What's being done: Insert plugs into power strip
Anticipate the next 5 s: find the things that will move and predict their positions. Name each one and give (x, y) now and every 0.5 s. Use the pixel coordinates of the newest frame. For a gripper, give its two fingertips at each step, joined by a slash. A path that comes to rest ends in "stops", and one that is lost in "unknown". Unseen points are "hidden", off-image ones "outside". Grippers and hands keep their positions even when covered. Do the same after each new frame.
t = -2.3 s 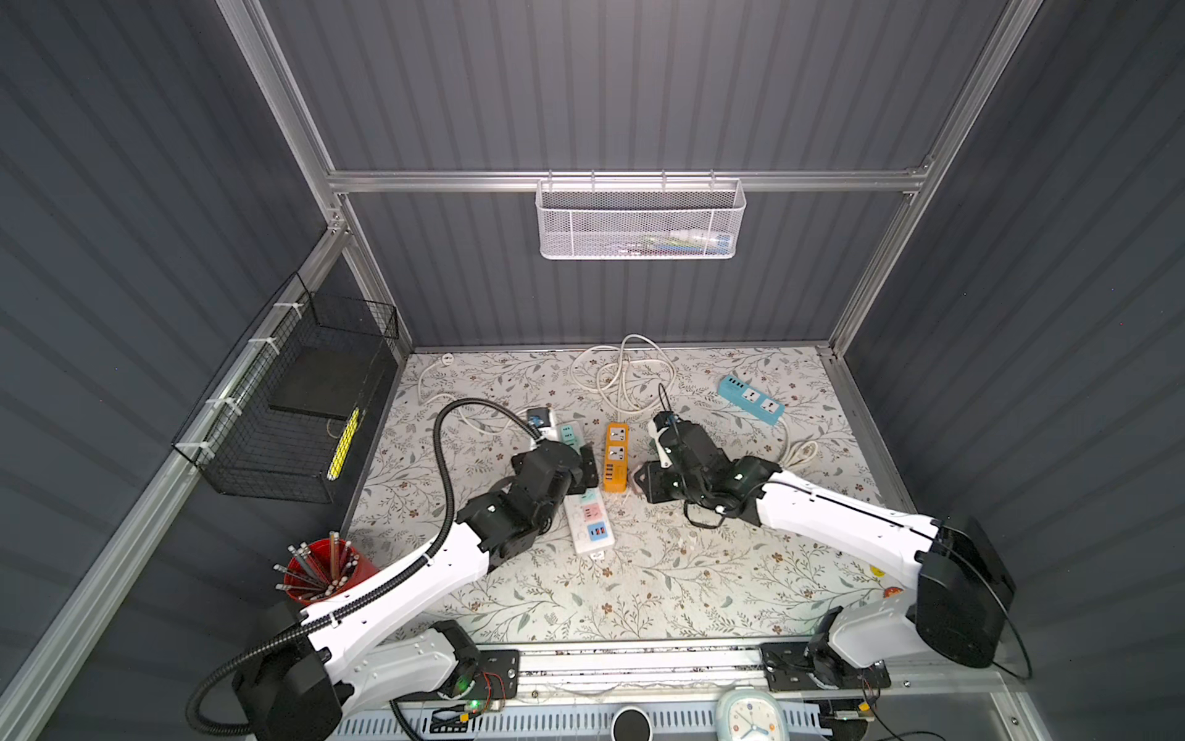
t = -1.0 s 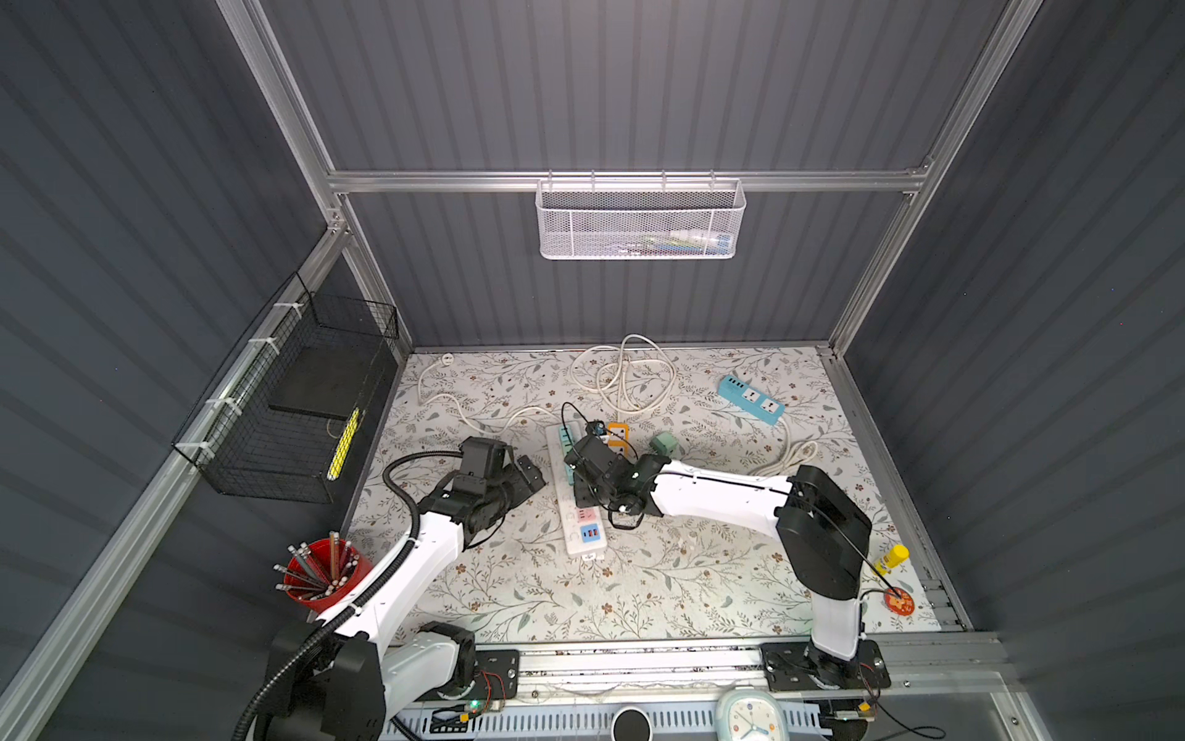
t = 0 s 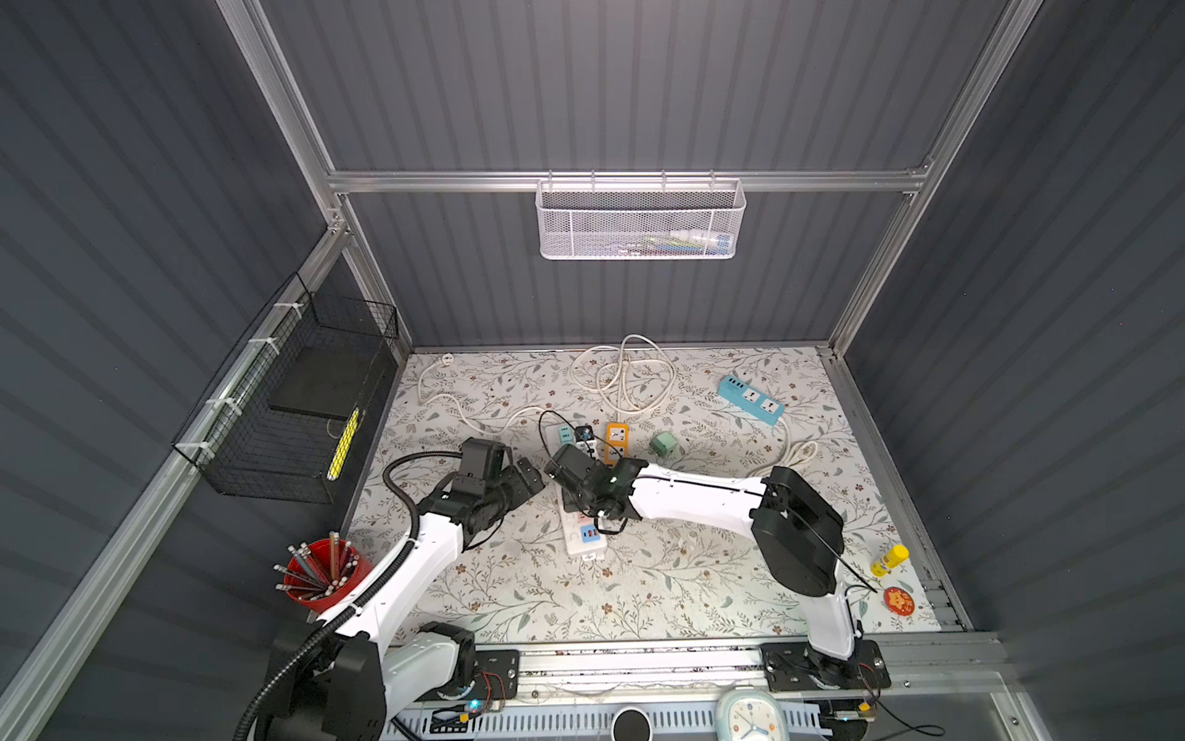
robot's left gripper: (501, 502)/(538, 475) (500, 500)/(537, 473) (498, 501)/(535, 474) (496, 500)/(534, 473) (496, 498)/(534, 472) (496, 492)/(534, 466) (497, 490)/(535, 464) (497, 490)/(536, 464) (506, 490)/(544, 465) (511, 490)/(548, 466) (515, 481)/(552, 459)
robot's right gripper: (573, 488)/(585, 486) (580, 486)/(593, 484) (581, 489)/(593, 486) (582, 490)/(594, 487) (579, 505)/(604, 498) (571, 478)/(598, 470) (581, 472)/(606, 465) (584, 480)/(607, 475) (587, 477)/(611, 470) (589, 489)/(613, 482) (590, 469)/(617, 461)

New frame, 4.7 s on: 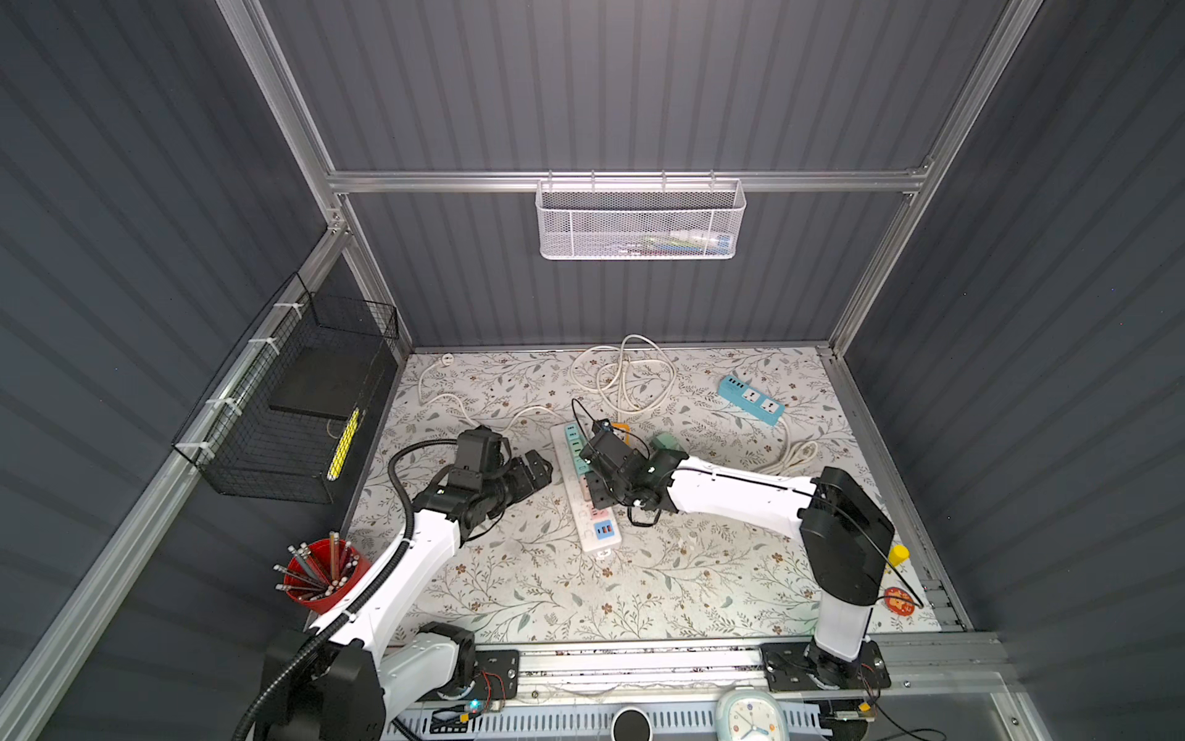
teal plug: hidden hidden (717, 498) hidden hidden hidden hidden hidden hidden (655, 528) (655, 528)
robot's left gripper: (513, 490)/(550, 467) (521, 478)/(556, 458) (561, 459)/(598, 452) (563, 462)/(600, 455) (564, 463)/(601, 456) (565, 462)/(602, 455) (566, 462)/(602, 455) (567, 460)/(603, 453) (568, 459)/(604, 452) (608, 459)/(647, 461) (604, 458)/(648, 464)
robot's right gripper: (590, 486)/(614, 478) (619, 477)/(645, 470) (700, 478)/(730, 480) (706, 492)/(735, 495) (703, 495)/(727, 498) (707, 499)/(726, 501) (676, 524)/(696, 524) (660, 528)/(689, 531) (636, 529)/(667, 533) (672, 506)/(703, 511) (708, 494)/(741, 497)

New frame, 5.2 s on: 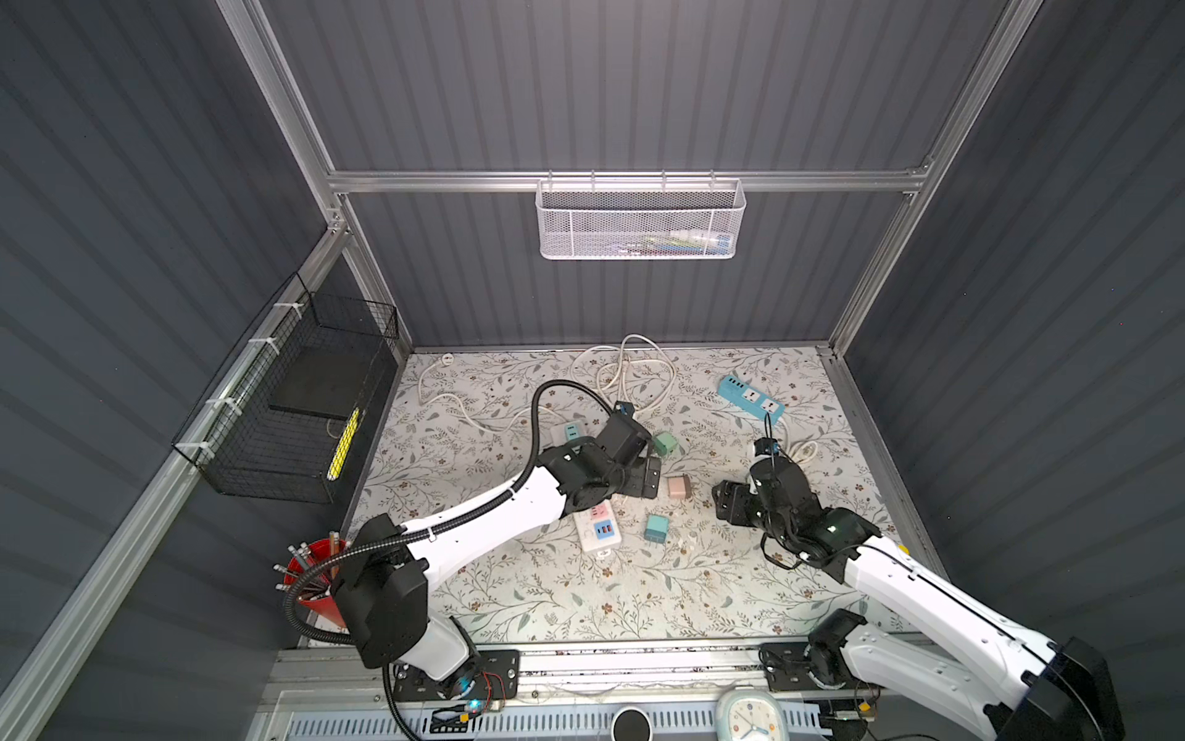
robot's left gripper: (607, 463)/(655, 473) (628, 501)/(669, 513) (643, 523)/(681, 535) (643, 527)/(671, 534) (645, 528)/(665, 534) (663, 501)/(681, 513) (662, 514)/(675, 532) (672, 513)/(684, 534) (673, 512)/(685, 533) (644, 488)/(672, 522) (522, 473)/(570, 464)
robot's right gripper: (714, 491)/(747, 496) (724, 486)/(758, 493) (727, 488)/(760, 496) (724, 491)/(757, 498) (724, 492)/(755, 499) (715, 489)/(743, 493) (684, 500)/(707, 499) (665, 517)/(682, 515) (665, 520)/(675, 518) (660, 512)/(670, 510) (614, 497)/(626, 494)

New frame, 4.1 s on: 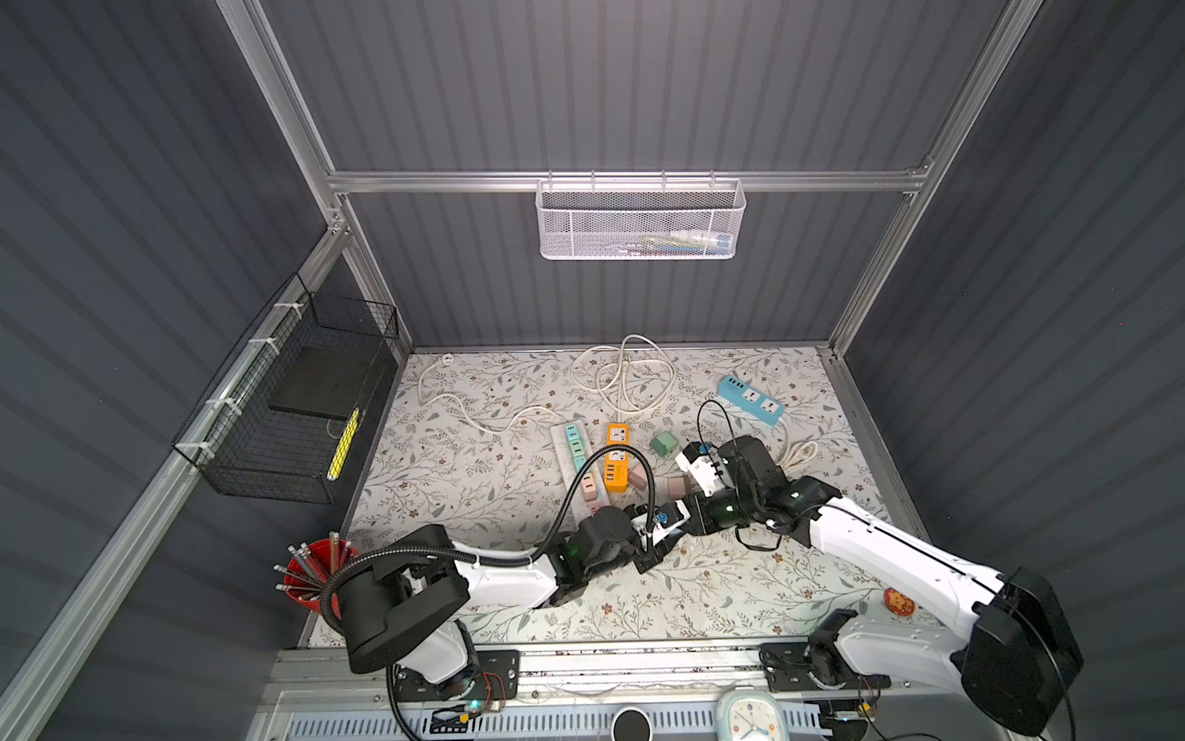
robot's left gripper: (673, 512)/(685, 533) (625, 478)/(658, 508) (504, 481)/(552, 467) (490, 492)/(538, 473) stops
robot's right gripper: (666, 520)/(675, 518) (655, 505)/(665, 502) (605, 493)/(618, 490) (593, 489)/(606, 487) (585, 492)/(598, 490) (593, 510)/(606, 507) stops

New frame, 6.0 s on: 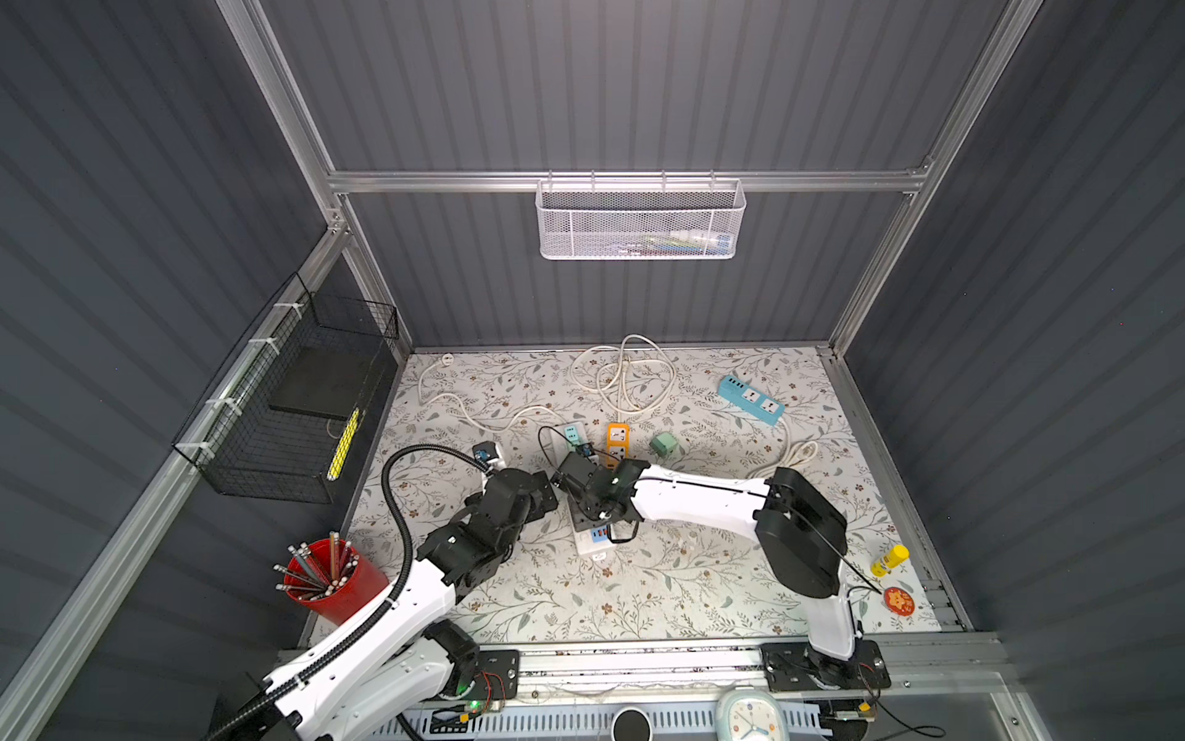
white power strip: (583, 489) (583, 489) (583, 489) (583, 489) (583, 489) (583, 489) (570, 461) (565, 448) stops
teal plug: hidden hidden hidden (591, 509) (591, 509) (591, 509) (576, 484) hidden hidden hidden hidden
pink plug: hidden hidden hidden (585, 487) (585, 487) (585, 487) (572, 459) hidden hidden hidden hidden
robot's left gripper: (497, 491)/(544, 475) (496, 478)/(543, 461) (501, 480)/(549, 463) (504, 481)/(551, 465) (506, 481)/(554, 465) (514, 475)/(561, 460) (514, 472)/(561, 457) (514, 451)/(564, 438) (554, 440)/(599, 436) (569, 439)/(612, 436) (583, 444)/(625, 445)
robot's right gripper: (576, 514)/(603, 507) (574, 503)/(602, 495) (589, 492)/(616, 486) (591, 500)/(616, 494) (600, 512)/(629, 503) (610, 557)/(634, 546) (582, 523)/(597, 517) (584, 485)/(607, 477) (642, 454)/(671, 452) (633, 461)/(659, 458) (647, 478)/(674, 475)

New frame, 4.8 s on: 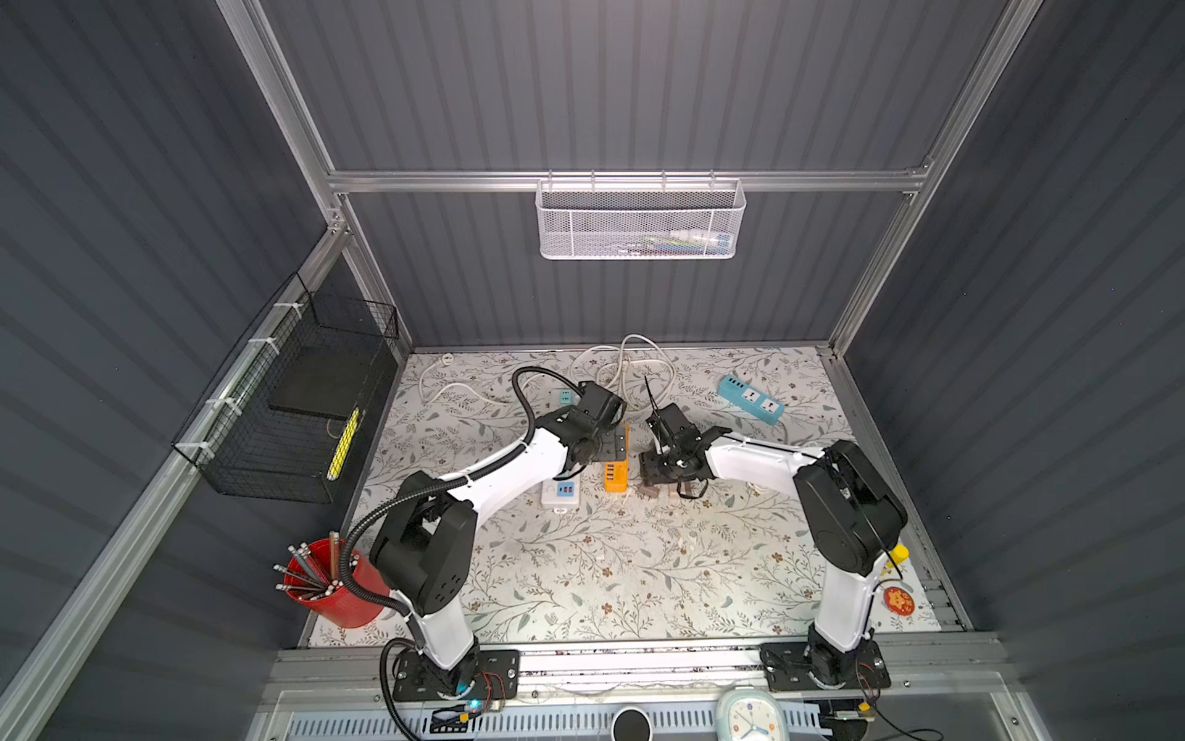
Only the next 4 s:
robot's left gripper: (576, 445)/(618, 444) (600, 438)/(641, 443) (602, 455)/(637, 462) (600, 485)/(623, 487) (614, 511)/(643, 509) (646, 450)/(689, 458) (642, 474)/(674, 491) (642, 484)/(663, 496) (647, 489)/(663, 500)
robot's right gripper: (640, 474)/(667, 470) (661, 490)/(689, 486) (680, 491)/(710, 487) (689, 483)/(719, 481) (698, 479)/(729, 480) (716, 476)/(749, 481) (725, 476)/(755, 483) (721, 482)/(750, 489) (718, 482)/(747, 487)

